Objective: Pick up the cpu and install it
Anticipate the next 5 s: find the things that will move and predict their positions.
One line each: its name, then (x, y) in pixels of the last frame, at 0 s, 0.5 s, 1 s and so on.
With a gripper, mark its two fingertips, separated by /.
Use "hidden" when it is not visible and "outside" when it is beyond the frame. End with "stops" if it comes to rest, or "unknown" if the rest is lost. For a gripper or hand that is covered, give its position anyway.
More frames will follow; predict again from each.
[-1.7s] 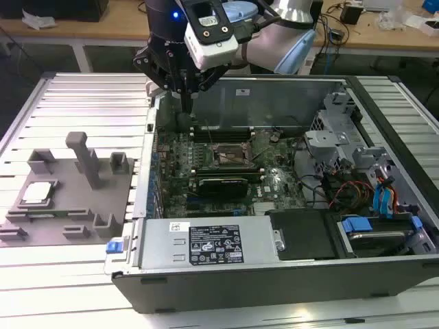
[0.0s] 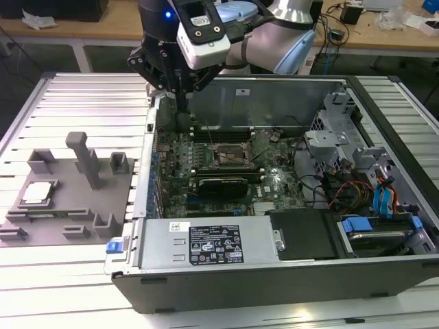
gripper: (183, 111)/(182, 111) (179, 111)/(179, 111) (176, 111)/(175, 111) (172, 111)/(172, 111) (169, 111)/(168, 111) (160, 111)/(159, 111) (149, 111)/(148, 111) (142, 111)/(141, 111) (135, 111)/(134, 111) (128, 111)/(127, 111) (122, 111)/(121, 111)

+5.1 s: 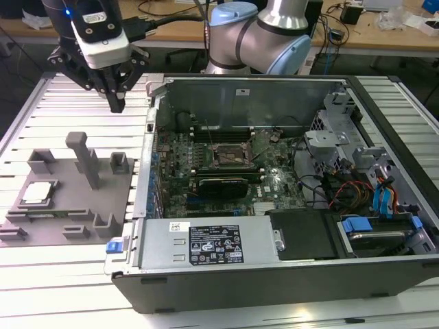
gripper: (120, 111)/(120, 111) (113, 111)/(113, 111) (107, 111)/(106, 111) (95, 111)/(95, 111) (84, 112)/(83, 112) (74, 115)/(73, 115) (65, 117)/(65, 117) (57, 118)/(56, 118) (51, 120)/(50, 120) (45, 122)/(45, 122) (39, 127)/(39, 127)

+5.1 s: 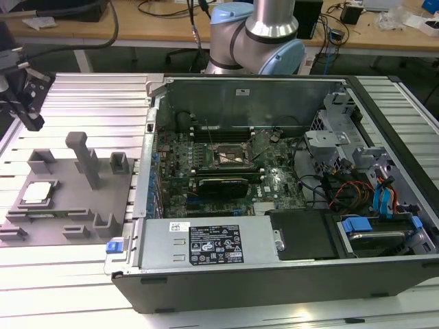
gripper: (38, 128)/(38, 128) (32, 136)/(32, 136) (32, 141)/(32, 141) (32, 144)/(32, 144) (32, 145)/(32, 145) (32, 145)/(32, 145) (31, 146)/(31, 146) (30, 147)/(29, 147) (28, 148)/(28, 148) (26, 150)/(26, 150) (24, 152)/(24, 152)

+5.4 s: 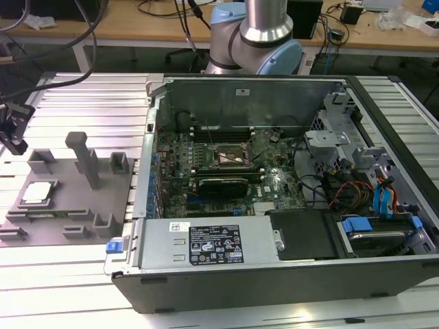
gripper: (22, 152)/(22, 152) (21, 155)/(21, 155) (22, 159)/(22, 159) (24, 163)/(23, 163) (25, 166)/(25, 166) (27, 169)/(26, 169) (29, 173)/(29, 173) (31, 176)/(31, 176) (32, 181)/(32, 181) (32, 186)/(32, 186) (33, 189)/(33, 189)

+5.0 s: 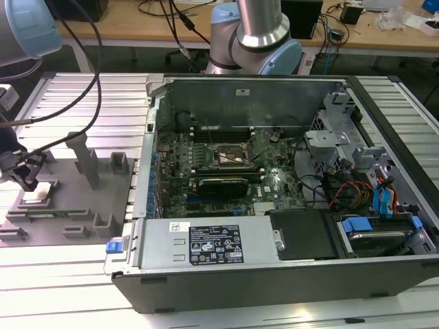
gripper: (33, 189)/(33, 189) (33, 189)/(33, 189) (38, 189)/(29, 189) (44, 189)/(22, 188) (46, 188)/(19, 188) (47, 190)/(20, 190) (48, 190)/(21, 191) (50, 192)/(23, 192) stops

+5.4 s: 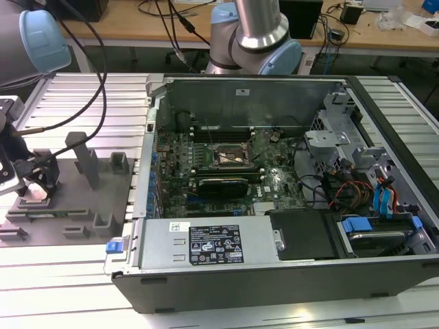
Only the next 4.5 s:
square silver CPU: (37, 192) (37, 192) (37, 192) (37, 192) (36, 191) (33, 188) (29, 184) (25, 180) (20, 174) (13, 168)
gripper: (52, 193)/(27, 194) (52, 193)/(27, 194) (53, 193)/(27, 194) (52, 194)/(29, 194) (52, 194)/(29, 195) (49, 191)/(26, 192) (47, 187)/(23, 188) (43, 182)/(19, 183) (39, 176)/(14, 176) (34, 169)/(8, 169)

